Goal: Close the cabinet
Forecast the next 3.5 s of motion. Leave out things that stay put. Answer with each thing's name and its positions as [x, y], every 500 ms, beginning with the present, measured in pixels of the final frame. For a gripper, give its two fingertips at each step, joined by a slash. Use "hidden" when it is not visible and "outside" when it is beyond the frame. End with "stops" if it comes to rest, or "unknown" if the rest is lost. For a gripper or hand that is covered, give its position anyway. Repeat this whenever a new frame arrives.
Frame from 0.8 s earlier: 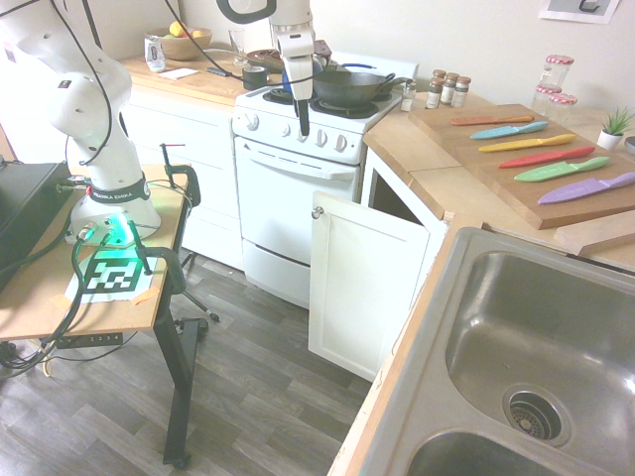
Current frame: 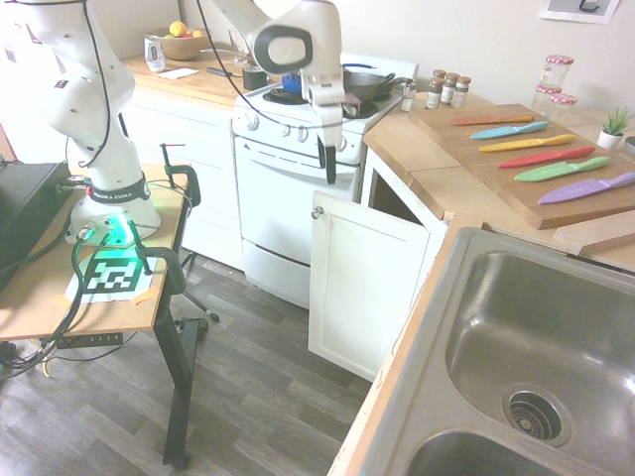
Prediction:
white cabinet door: [362, 289] [362, 289] [362, 289] [362, 289] [362, 289] [364, 287] [372, 283] [378, 279]
gripper: [332, 184]/[327, 172] [347, 217]/[337, 203] [352, 230]/[336, 219] [354, 228]/[338, 217] [351, 225]/[340, 218] [349, 220]/[345, 217] [351, 212]/[351, 212] [365, 190]/[365, 190]

